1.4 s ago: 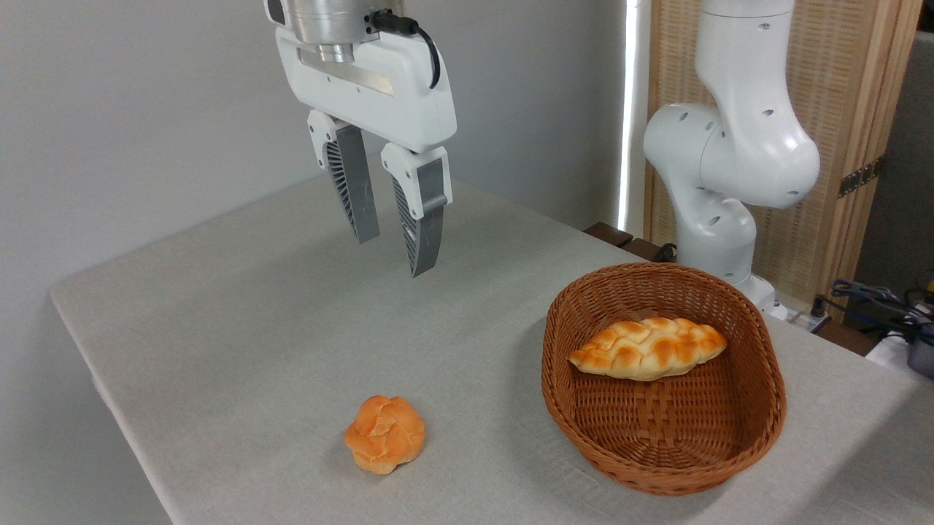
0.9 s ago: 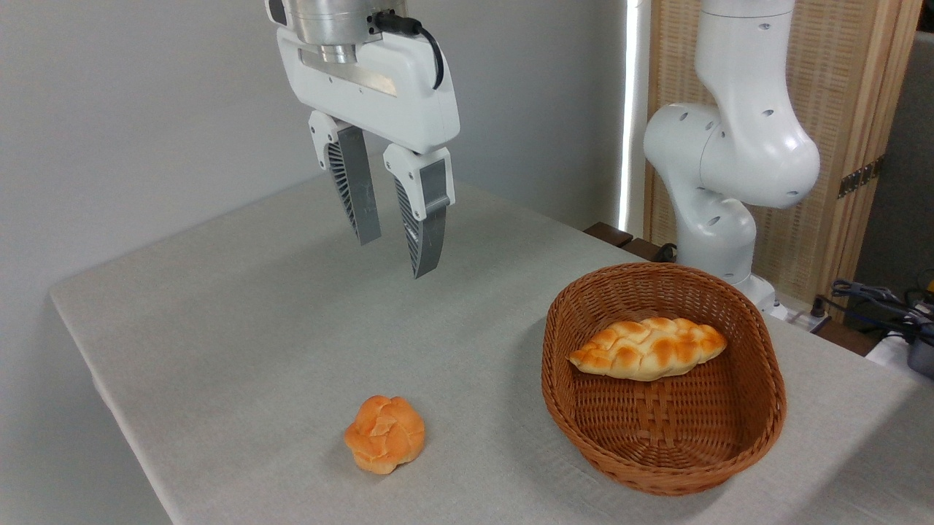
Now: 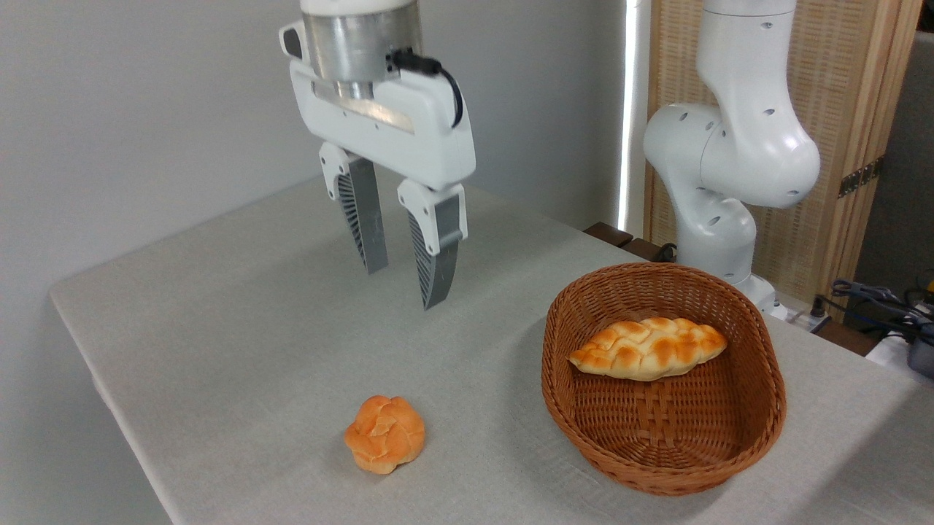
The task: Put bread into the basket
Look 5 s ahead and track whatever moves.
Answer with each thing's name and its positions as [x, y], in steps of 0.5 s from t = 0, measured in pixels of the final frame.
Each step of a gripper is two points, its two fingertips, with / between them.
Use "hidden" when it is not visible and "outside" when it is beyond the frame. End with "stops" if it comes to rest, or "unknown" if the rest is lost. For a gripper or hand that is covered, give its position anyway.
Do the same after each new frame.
round orange bread roll: [385, 435] [385, 435] [385, 435] [383, 434] [381, 435] [383, 433] [477, 414] [632, 386] [680, 394] [663, 394] [654, 403]
robot gripper: [376, 271]/[433, 306] [373, 320]/[429, 358] [369, 370]/[424, 410] [362, 401]/[412, 442] [358, 415]/[407, 458] [368, 417]/[401, 448] [469, 401]/[489, 423] [628, 375]/[643, 399] [677, 384]/[690, 409] [664, 387]/[674, 413] [606, 345]/[630, 406]

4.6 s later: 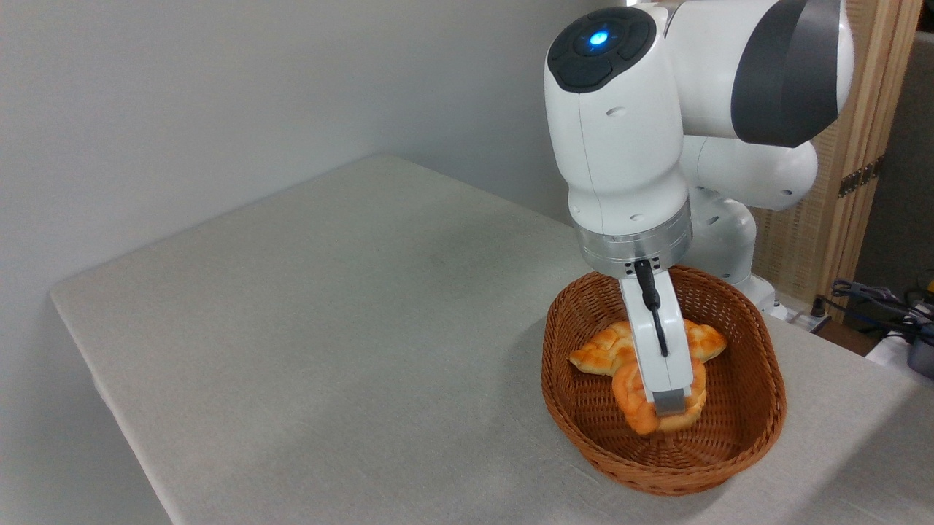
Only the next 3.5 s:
robot gripper: [661, 388]/[671, 414] [593, 334]/[620, 404] [445, 277]/[498, 328] [423, 276]/[474, 322] [400, 275]/[450, 316] [378, 274]/[426, 311] [374, 271]/[422, 306] [372, 268]/[420, 303]

